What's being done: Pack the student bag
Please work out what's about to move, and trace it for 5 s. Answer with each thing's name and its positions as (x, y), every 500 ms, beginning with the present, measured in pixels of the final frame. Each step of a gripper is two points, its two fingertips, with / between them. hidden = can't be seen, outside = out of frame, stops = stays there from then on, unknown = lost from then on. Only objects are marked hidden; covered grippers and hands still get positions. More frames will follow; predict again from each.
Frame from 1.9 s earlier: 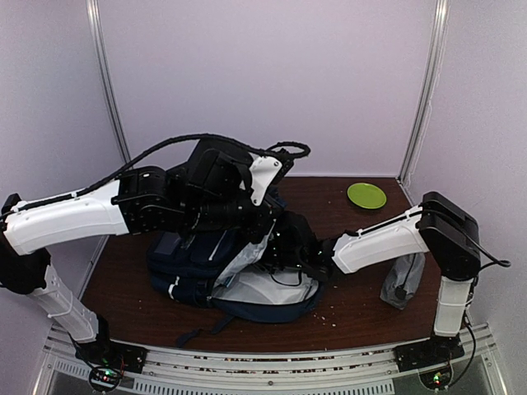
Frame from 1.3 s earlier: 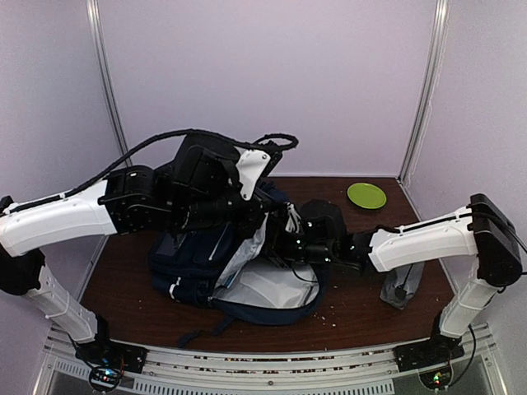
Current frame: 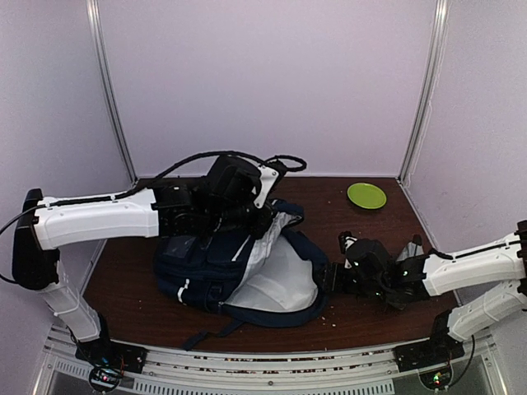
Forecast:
grey zippered pencil pouch: (403, 276) (403, 276) (403, 276) (402, 276) (395, 272) (373, 266) (367, 277) (372, 278) (372, 278) (341, 267) (308, 254)
robot's left gripper: (271, 208)/(271, 208) (260, 215)/(260, 215) (259, 219)/(259, 219) (260, 223)/(260, 223) (260, 224)/(260, 224) (261, 225)/(261, 225) (261, 226)/(261, 226) (260, 227)/(260, 227) (260, 227)/(260, 227) (250, 215)/(250, 215) (246, 208)/(246, 208)
robot's right gripper: (315, 276)/(329, 278) (307, 261)/(323, 265) (404, 239)/(430, 260) (404, 262)/(429, 281) (401, 269)/(407, 273) (377, 264)/(377, 265) (362, 257)/(381, 264) (367, 263)/(390, 264) (376, 269)/(382, 269) (378, 239)/(378, 239) (308, 235)/(308, 235)

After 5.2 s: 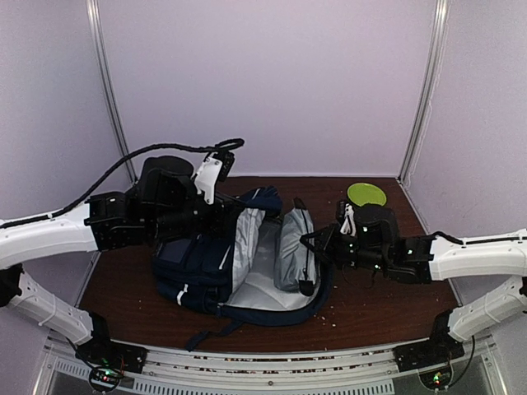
grey zippered pencil pouch: (295, 249) (280, 254) (270, 257) (264, 260) (263, 261) (258, 261) (259, 266) stops
robot's left gripper: (242, 205)/(242, 205) (241, 205)/(241, 205) (239, 206)/(239, 206) (239, 206)/(239, 206) (240, 207)/(240, 207) (240, 208)/(240, 208) (240, 208)/(240, 208) (241, 209)/(241, 209) (243, 211)/(243, 211) (246, 214)/(246, 214) (250, 218)/(250, 218)
robot's right gripper: (302, 239)/(302, 239) (271, 241)/(271, 241) (269, 254)/(282, 264) (274, 244)/(292, 253) (272, 254)/(288, 260) (270, 259)/(271, 259) (262, 264)/(263, 264) (268, 246)/(287, 255) (265, 265)/(283, 273) (274, 253)/(274, 254) (273, 246)/(291, 254)

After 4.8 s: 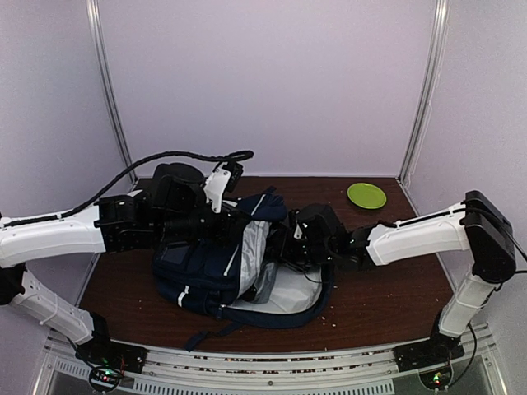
robot's left gripper: (249, 218)/(249, 218) (256, 218)/(256, 218) (300, 243)/(300, 243) (313, 267)/(322, 275) (251, 237)/(278, 258) (218, 250)/(247, 263) (218, 255)/(247, 264) (226, 257)/(253, 264) (257, 265)/(283, 281) (264, 276)/(274, 283) (267, 269)/(267, 269)
robot's right gripper: (260, 249)/(275, 257) (313, 235)/(333, 239) (326, 267)/(344, 268) (351, 259)/(372, 264) (339, 255)/(355, 262) (294, 263)/(306, 272) (285, 276)/(286, 277) (290, 284)/(291, 284) (289, 283)/(290, 283) (289, 283)/(289, 282) (292, 276)/(302, 277)

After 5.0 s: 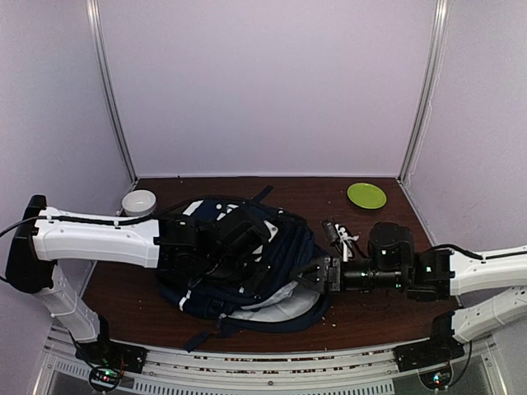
robot's left gripper: (267, 270)/(267, 270) (268, 253)/(268, 253) (265, 252)/(265, 252) (264, 254)/(264, 254) (264, 253)/(264, 253) (256, 246)/(256, 246) (257, 247)/(257, 247) (257, 247)/(257, 247) (246, 242)/(246, 242) (237, 237)/(237, 237) (226, 245)/(226, 245)
robot's right gripper: (291, 276)/(301, 277) (291, 272)/(306, 281) (283, 258)/(301, 266) (274, 273)/(289, 277) (291, 291)/(302, 294) (304, 295)/(314, 296) (285, 264)/(303, 269) (278, 271)/(288, 273) (277, 269)/(279, 269) (289, 278)/(300, 277) (304, 240)/(315, 243)

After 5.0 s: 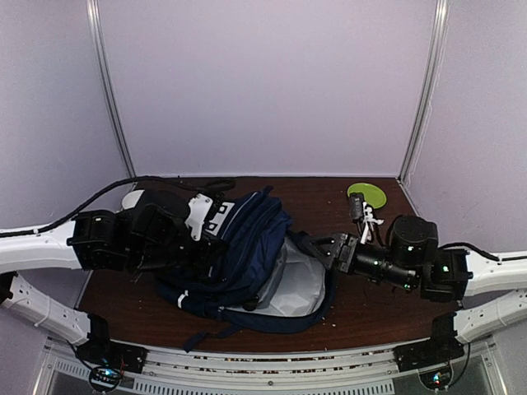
navy blue backpack: (240, 262) (236, 269) (236, 269) (236, 270) (236, 272) (236, 273) (238, 271) (240, 269) (257, 254) (261, 246) (265, 239)
grey zippered pencil pouch: (263, 275) (254, 283) (252, 285) (252, 285) hidden hidden hidden hidden hidden hidden hidden
robot's left gripper: (226, 245)/(226, 245) (207, 246)/(207, 246) (222, 242)/(222, 242) (225, 243)/(225, 243) (233, 245)/(243, 252) (199, 232)/(227, 248) (155, 261)/(182, 259) (159, 265)/(180, 256) (192, 243)/(195, 241) (193, 208)/(211, 202) (178, 266)/(199, 263)
robot's right gripper: (304, 240)/(315, 243) (295, 248)/(313, 246) (277, 242)/(302, 236) (305, 232)/(331, 232) (328, 241)/(351, 242) (334, 271)/(349, 277) (309, 302)/(318, 306) (321, 293)/(322, 293) (330, 281)/(331, 281) (333, 269)/(335, 270) (336, 262)/(338, 263)

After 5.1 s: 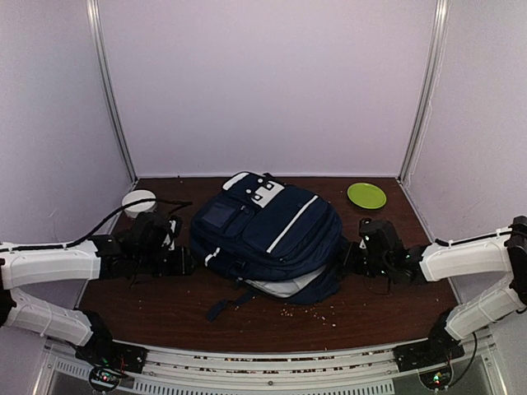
navy blue backpack: (266, 237) (271, 237) (274, 236) (274, 236) (278, 232) (281, 232) stops
robot's left gripper: (183, 263)/(203, 262) (207, 255)/(228, 264) (213, 259)/(232, 276) (226, 269)/(228, 271) (235, 266)/(235, 266) (250, 270)/(250, 270) stops
robot's right gripper: (340, 255)/(341, 256) (343, 240)/(358, 248) (366, 249)/(381, 257) (366, 253)/(380, 260) (344, 261)/(357, 264) (298, 288)/(308, 286) (275, 287)/(289, 283) (268, 285)/(283, 282) (285, 285)/(296, 285) (293, 290)/(306, 288) (268, 284)/(282, 282)

